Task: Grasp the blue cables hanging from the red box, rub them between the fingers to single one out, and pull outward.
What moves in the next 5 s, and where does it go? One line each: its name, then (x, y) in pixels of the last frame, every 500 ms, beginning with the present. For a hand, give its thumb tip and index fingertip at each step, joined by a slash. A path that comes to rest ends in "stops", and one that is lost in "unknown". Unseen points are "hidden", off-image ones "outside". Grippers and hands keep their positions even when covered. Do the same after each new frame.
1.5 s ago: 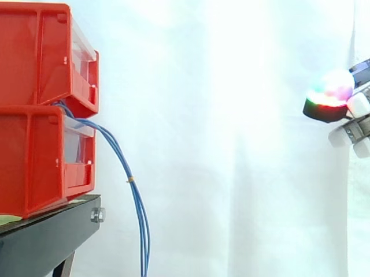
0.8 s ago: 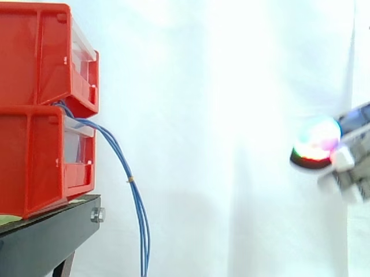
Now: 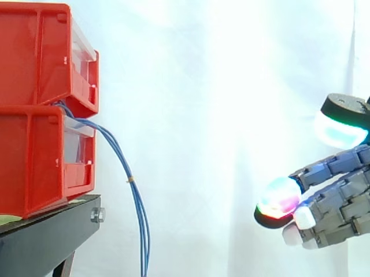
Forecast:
blue cable: (126, 168) (126, 168) (126, 168) (126, 168) (126, 168) (127, 169) (129, 169) (132, 169) (137, 167) (142, 169) (144, 169)
blue cable: (128, 168) (128, 168) (128, 168) (128, 168) (128, 168) (129, 168) (131, 169) (133, 169) (138, 166) (143, 168) (145, 169)
blue cable: (125, 170) (125, 170) (125, 170) (125, 170) (125, 170) (126, 170) (128, 170) (130, 170) (135, 167) (141, 170) (143, 170)
five-fingered robot hand: (323, 129)/(267, 207) (282, 154)/(229, 226) (242, 180)/(192, 246) (202, 205)/(154, 265) (162, 210)/(110, 262) (151, 206)/(103, 253) (148, 199)/(105, 242) (144, 191)/(106, 229) (140, 177)/(106, 208) (146, 175)/(116, 207) (151, 172)/(120, 212)

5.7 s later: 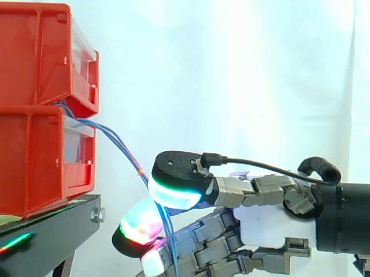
blue cable: (139, 170) (138, 169) (137, 168) (140, 168) (150, 164) (157, 156) (160, 154) (163, 151) (163, 151) (162, 153) (161, 154)
blue cable: (140, 169) (139, 168) (138, 168) (141, 168) (150, 164) (156, 157) (158, 154) stops
blue cable: (138, 171) (138, 170) (138, 170) (141, 170) (151, 166) (160, 158) (162, 155) (165, 152) (165, 152) (164, 154) (162, 156)
five-fingered robot hand: (153, 190)/(129, 226) (147, 186)/(124, 219) (141, 182)/(118, 212) (143, 179)/(119, 209) (154, 165)/(130, 202) (156, 143)/(133, 186) (153, 133)/(132, 180) (151, 123)/(130, 173) (151, 127)/(130, 173) (152, 141)/(130, 176) (156, 148)/(132, 180)

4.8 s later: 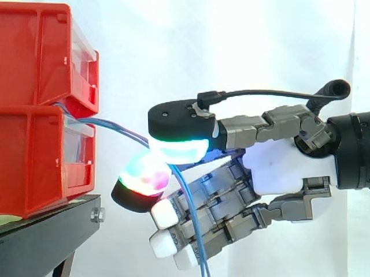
blue cable: (161, 155) (161, 154) (162, 156) (168, 154) (172, 154) (176, 154) (176, 148) (176, 143) (179, 142) (183, 142) (187, 142)
blue cable: (160, 155) (161, 153) (162, 155) (168, 152) (171, 152) (175, 153) (175, 147) (176, 141) (178, 141) (180, 141) (183, 141)
blue cable: (162, 156) (161, 156) (162, 158) (173, 159) (176, 157) (179, 155) (177, 149) (175, 144) (180, 143) (186, 144) (193, 145)
five-fingered robot hand: (153, 149)/(131, 178) (160, 146)/(135, 183) (154, 145)/(136, 184) (166, 157)/(146, 182) (165, 147)/(149, 179) (164, 137)/(151, 176) (171, 143)/(156, 174) (178, 148)/(162, 172) (182, 151)/(165, 171) (186, 154)/(167, 170) (190, 158)/(170, 168)

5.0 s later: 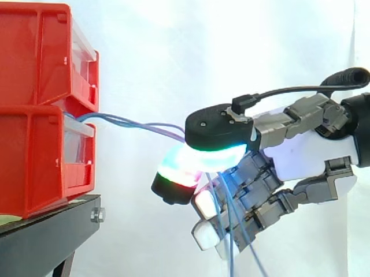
blue cable: (183, 141) (185, 139) (185, 139) (185, 142) (185, 143) (180, 141) (171, 136) (173, 138) (171, 140) (168, 139) (168, 142)
blue cable: (193, 145) (194, 143) (193, 144) (191, 143) (191, 142) (194, 142) (197, 142) (198, 144) (199, 149) (193, 147) (202, 154)
five-fingered robot hand: (190, 158)/(170, 168) (183, 132)/(169, 165) (178, 120)/(168, 165) (181, 129)/(171, 164) (188, 146)/(170, 161) (190, 146)/(167, 159) (180, 118)/(167, 159) (178, 120)/(167, 161) (179, 123)/(166, 165) (180, 129)/(166, 167) (185, 145)/(167, 169)

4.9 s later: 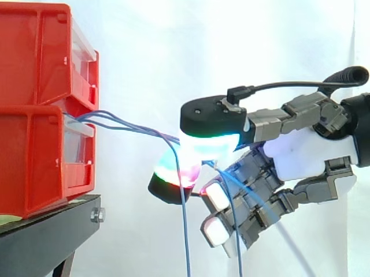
blue cable: (184, 144) (185, 145) (185, 145) (185, 146) (187, 147) (186, 158) (188, 158) (194, 152) (191, 150) (190, 146) (197, 138)
blue cable: (168, 141) (168, 143) (167, 141) (167, 142) (162, 142) (155, 151) (153, 152) (146, 151) (124, 159) (107, 164) (110, 163)
blue cable: (199, 152) (216, 162) (194, 149) (193, 151) (196, 155) (195, 163) (195, 162) (188, 158) (145, 166) (112, 172) (113, 174)
five-fingered robot hand: (184, 147)/(166, 168) (188, 140)/(168, 171) (180, 127)/(168, 171) (182, 142)/(170, 172) (189, 153)/(177, 175) (187, 145)/(186, 188) (187, 150)/(185, 185) (187, 143)/(181, 175) (185, 135)/(179, 175) (184, 127)/(177, 172) (187, 124)/(179, 159)

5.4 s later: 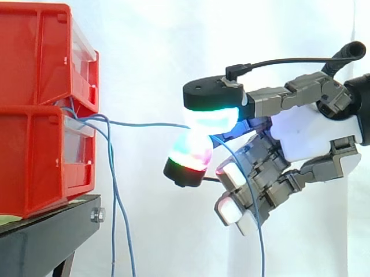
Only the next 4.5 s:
blue cable: (203, 132) (205, 130) (210, 135) (209, 146) (194, 162) (199, 143) (203, 135) (204, 134) (204, 136) (205, 139)
blue cable: (112, 162) (114, 161) (114, 161) (111, 163) (103, 165) (103, 166) (104, 164) stops
blue cable: (113, 175) (112, 174) (108, 171) (111, 169) (119, 168) (124, 167) (122, 167) stops
five-fingered robot hand: (189, 121)/(181, 149) (191, 120)/(184, 147) (193, 125)/(188, 151) (196, 139)/(192, 164) (198, 159)/(193, 186) (196, 138)/(189, 164) (200, 126)/(192, 155) (200, 120)/(193, 153) (198, 123)/(192, 153) (200, 132)/(194, 157)

